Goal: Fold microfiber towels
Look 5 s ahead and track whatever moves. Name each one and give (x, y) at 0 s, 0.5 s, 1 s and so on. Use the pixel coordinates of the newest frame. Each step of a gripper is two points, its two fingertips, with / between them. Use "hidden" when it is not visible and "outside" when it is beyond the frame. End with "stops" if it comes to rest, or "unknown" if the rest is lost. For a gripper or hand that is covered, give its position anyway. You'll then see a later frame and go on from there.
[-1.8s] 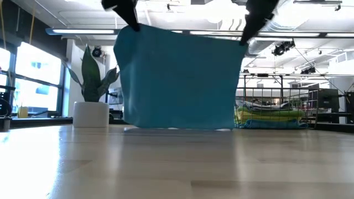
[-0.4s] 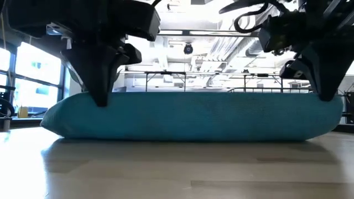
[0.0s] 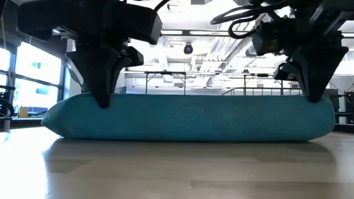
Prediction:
teal microfiber towel: (190, 118) (186, 125) (185, 132) (191, 130) (191, 133) (192, 137) (192, 139) (192, 139) (193, 139) (198, 140) (213, 140)
robot's left gripper: (106, 106)/(106, 106) (108, 104)/(108, 104) (103, 100)/(100, 99) (105, 104)/(102, 105) (112, 103)/(110, 104) (117, 127)/(114, 130) (123, 121)/(119, 124) (110, 115)/(107, 115) (108, 132)/(109, 133) (101, 138)/(101, 140) (130, 125)/(130, 128)
robot's right gripper: (314, 102)/(314, 102) outside/(348, 99) (342, 96)/(327, 103) (258, 103)/(253, 101) (279, 136)/(274, 135) (291, 113)/(287, 114) (329, 106)/(327, 110) (271, 106)/(262, 102) (257, 120)/(250, 118) (282, 135)/(273, 134) (280, 130)/(276, 132)

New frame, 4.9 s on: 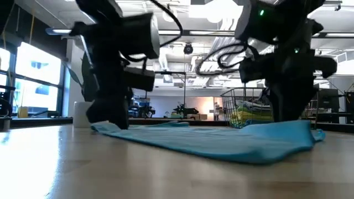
teal microfiber towel: (213, 140) (214, 140) (214, 140) (215, 140) (214, 139) (211, 138) (206, 138) (200, 138) stops
robot's left gripper: (126, 126)/(125, 129) (158, 113)/(157, 116) (169, 106)/(170, 106) (153, 126)/(155, 127) (143, 136)/(145, 138) (141, 130)/(141, 133) (138, 103)/(137, 103) (94, 102)/(77, 103) (94, 101)/(68, 112) (90, 127)/(61, 150) (90, 127)/(64, 151)
robot's right gripper: (285, 133)/(280, 134) (264, 120)/(263, 124) (250, 115)/(240, 110) (223, 112)/(217, 110) (232, 134)/(226, 131) (233, 135)/(232, 134) (238, 103)/(236, 102) (278, 78)/(267, 85) outside/(314, 121) outside/(333, 139) outside/(311, 130)

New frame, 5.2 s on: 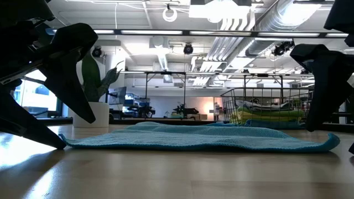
teal microfiber towel: (200, 138) (200, 138) (200, 138) (191, 136) (183, 131) (193, 128) (196, 129) (195, 128) (190, 126) (189, 128) (189, 129)
robot's left gripper: (89, 128)/(63, 152) (90, 129)/(63, 152) (74, 147)/(68, 152) (50, 124)/(49, 124) (62, 59)/(62, 59) (114, 95)/(114, 95) (134, 104)/(134, 104) (134, 104)/(134, 104) (138, 105)/(138, 105) (138, 111)/(138, 111) (133, 103)/(133, 109)
robot's right gripper: (351, 152)/(308, 130) (332, 156)/(303, 139) (319, 150)/(306, 142) outside (347, 85)/(347, 85) (266, 113)/(266, 113) (244, 115)/(244, 115) (243, 115)/(243, 115) (233, 115)/(233, 115) (227, 118)/(227, 118) (244, 116)/(241, 113)

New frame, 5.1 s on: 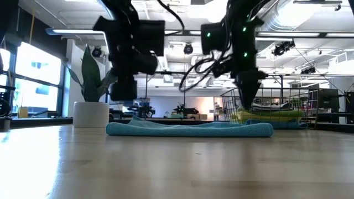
teal microfiber towel: (189, 129) (189, 129) (190, 131) (190, 132) (187, 133) (187, 133) (188, 133) (189, 133) (190, 133) (210, 131) (221, 124)
robot's left gripper: (131, 91)/(131, 97) (142, 111)/(141, 113) (131, 132)/(132, 133) (119, 134)/(120, 133) (135, 122)/(136, 122) (126, 133)/(126, 134) (129, 134)/(130, 135) (133, 132)/(133, 133) (133, 132)/(134, 133) (133, 131)/(134, 131) (130, 133)/(130, 133)
robot's right gripper: (246, 111)/(244, 108) (235, 112)/(236, 112) (236, 125)/(239, 126) (242, 118)/(244, 121) (268, 113)/(275, 123) (251, 119)/(266, 130) (234, 121)/(246, 133) (230, 122)/(238, 131) (235, 134)/(235, 135) (246, 124)/(246, 124) (240, 112)/(240, 112)

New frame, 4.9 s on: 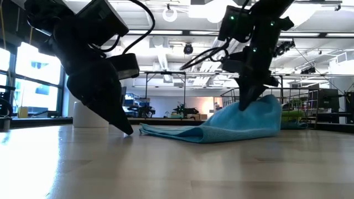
teal microfiber towel: (222, 124) (217, 123) (207, 124) (199, 123) (192, 125) (187, 128) (183, 129) (180, 130) (178, 130) (175, 130) (174, 130)
robot's left gripper: (131, 133)/(131, 133) (129, 134)/(127, 134) (123, 136)/(119, 136) (122, 135)/(119, 136) (129, 130)/(128, 132) (129, 129)/(128, 131) (128, 130)/(127, 132) (110, 135)/(105, 136) (151, 92)/(152, 93) (136, 132)/(136, 133) (139, 119)/(143, 117)
robot's right gripper: (243, 110)/(243, 110) (218, 112)/(218, 112) (195, 112)/(195, 112) (189, 109)/(189, 109) (176, 107)/(176, 107) (168, 116)/(168, 116) (161, 111)/(173, 118) (196, 85)/(204, 90) (200, 101)/(207, 101) (203, 125)/(211, 121) (213, 116)/(215, 108)

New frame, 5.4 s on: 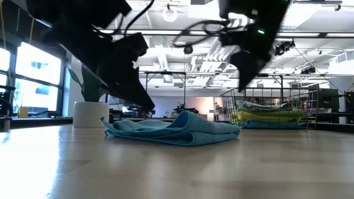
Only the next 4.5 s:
teal microfiber towel: (174, 130) (174, 130) (185, 130) (191, 129) (191, 129) (195, 129) (198, 129) (199, 129) (209, 119) (226, 103)
robot's left gripper: (151, 108)/(153, 108) (147, 120)/(141, 122) (137, 137)/(136, 137) (152, 114)/(155, 111) (159, 118)/(160, 118) (156, 136)/(158, 136) (159, 133)/(161, 133) (163, 126)/(166, 126) (174, 60)/(175, 54) (172, 43)/(173, 38)
robot's right gripper: (237, 90)/(242, 85) (225, 93)/(234, 107) (214, 119)/(223, 130) (212, 111)/(217, 117) (238, 117)/(248, 127) (221, 123)/(234, 137) (212, 119)/(226, 138) (214, 138)/(215, 140) (223, 112)/(223, 112) (220, 73)/(220, 73)

